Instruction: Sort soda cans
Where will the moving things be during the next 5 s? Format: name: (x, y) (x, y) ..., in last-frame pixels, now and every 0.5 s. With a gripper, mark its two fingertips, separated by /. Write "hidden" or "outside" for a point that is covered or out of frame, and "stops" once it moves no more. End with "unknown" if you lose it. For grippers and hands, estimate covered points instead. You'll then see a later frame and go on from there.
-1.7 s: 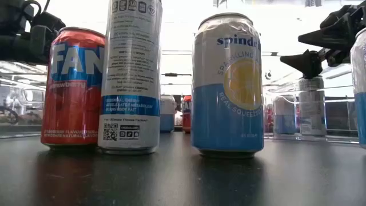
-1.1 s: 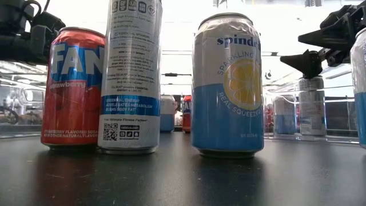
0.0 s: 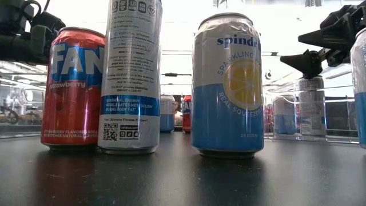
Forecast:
clear plastic bin: (50, 109) (50, 109) (50, 109) (50, 109) (50, 109) (43, 95) (28, 81) (30, 93) (29, 101) (22, 100) (16, 100)
clear plastic bin: (49, 113) (49, 113) (49, 113) (49, 113) (49, 113) (41, 102) (27, 95) (29, 104) (27, 110) (22, 110) (16, 110)
robot's left gripper: (103, 63)/(96, 56) (103, 63)/(96, 56) (103, 63)/(96, 56) (103, 59)/(96, 35) (97, 42)/(102, 27) (105, 20)/(118, 5) (120, 25)/(130, 4) outside (69, 3)/outside (72, 51)/(74, 23) (59, 74)/(64, 50)

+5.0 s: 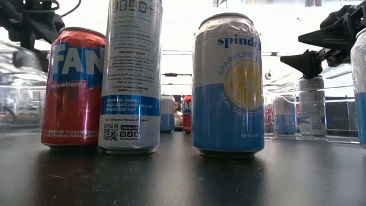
robot's left gripper: (59, 74)/(64, 50) (73, 32)/(70, 1) (56, 12)/outside (55, 13)/outside (57, 14)/outside (57, 13)/outside (57, 13)/outside (58, 13)/outside stops
robot's right gripper: (298, 39)/(281, 59) (298, 39)/(281, 59) (298, 39)/(281, 59) (298, 39)/(281, 59) (302, 8)/(283, 36) outside/(292, 10) outside/(292, 10) outside/(281, 28) outside/(214, 5) outside/(138, 5) (66, 34)/(94, 67)

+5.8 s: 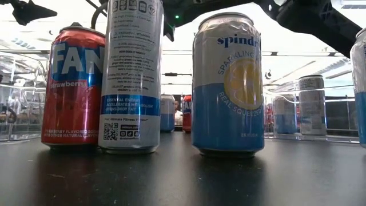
clear plastic bin: (13, 98) (13, 98) (13, 98) (17, 98) (23, 98) (31, 99) (35, 100) stops
clear plastic bin: (13, 110) (13, 110) (13, 110) (16, 110) (22, 110) (28, 111) (32, 111) stops
robot's left gripper: (59, 13)/outside (59, 13)/outside (58, 13)/outside (58, 13)/outside (58, 13)/outside (58, 13)/outside (58, 13)/outside (58, 13)/outside (72, 35)/(66, 17) (91, 49)/(89, 33) (93, 56)/(104, 35)
robot's right gripper: (65, 77)/(97, 104) (59, 79)/(92, 105) (55, 88)/(90, 113) (58, 90)/(82, 108) (68, 91)/(81, 101) (75, 92)/(81, 97) (98, 88)/(100, 90) (103, 80)/(104, 81) (148, 63)/(149, 63) (182, 61)/(182, 61) (244, 36)/(244, 36)

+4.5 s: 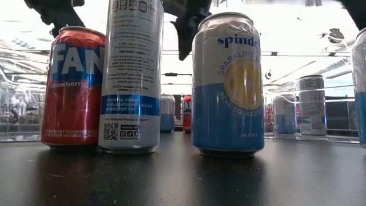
clear plastic bin: (35, 100) (35, 100) (35, 100) (35, 100) (40, 101) (49, 101) (92, 105) (112, 106) (116, 106) stops
clear plastic bin: (32, 111) (32, 111) (32, 111) (32, 111) (37, 111) (45, 111) (83, 113) (97, 113) stops
robot's left gripper: (91, 49)/(89, 33) (93, 56)/(104, 35) (67, 69)/(91, 54) (49, 70)/(84, 65) (56, 92)/(86, 93) (89, 112)/(100, 113) (134, 112)/(135, 112) (164, 100)/(165, 100) (153, 72)/(153, 72) (102, 58)/(102, 58) (90, 36)/(91, 35)
robot's right gripper: (182, 61)/(182, 61) (244, 36)/(244, 36) (266, 30)/(266, 30) (270, 33)/(270, 33) (269, 31)/(269, 31) (269, 31)/(269, 31) (269, 31)/(269, 31) (270, 31)/(270, 31) (270, 31)/(270, 31) (245, 19)/(245, 19) (179, 26)/(182, 32)

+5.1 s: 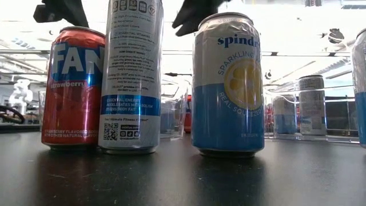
clear plastic bin: (116, 106) (116, 106) (120, 106) (129, 104) (153, 98) (179, 89) (197, 88) (203, 98) (209, 107) (212, 111) (212, 111)
robot's left gripper: (88, 32)/(89, 31) (71, 29)/(71, 29) (65, 27)/(65, 26) (58, 25)/(58, 25) (56, 24)/(56, 23) (56, 23)/(55, 23) (53, 24)/(53, 24) (53, 24)/(53, 24) (53, 24)/(53, 24) (55, 25)/(55, 24) (79, 1)/(79, 1)
robot's right gripper: (168, 29)/(172, 37) (136, 77)/(150, 86) (142, 110)/(154, 114) (158, 115)/(158, 115) (181, 105)/(181, 105) (202, 86)/(202, 86) (210, 84)/(210, 85) (211, 102)/(211, 102) (210, 105)/(214, 106) (205, 97)/(216, 100) (212, 41)/(219, 48)

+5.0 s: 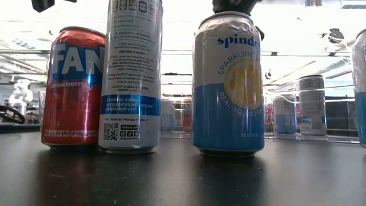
robot's left gripper: (79, 1)/(79, 1) (105, 16)/(105, 15) (107, 30)/(111, 24) (101, 44)/(108, 36) (100, 44)/(107, 34) (104, 41)/(111, 31) (104, 41)/(111, 31) (104, 41)/(111, 31) (103, 42)/(111, 30) (103, 42)/(110, 31) (97, 42)/(98, 30)
robot's right gripper: (212, 41)/(219, 48) (272, 11)/(277, 18) (267, 9)/(272, 16) (240, 6)/(246, 15) outside/(218, 10) (209, 6)/(221, 22) (205, 1)/(218, 21) outside/(216, 19) outside/(217, 21) outside/(215, 20) outside/(212, 22)

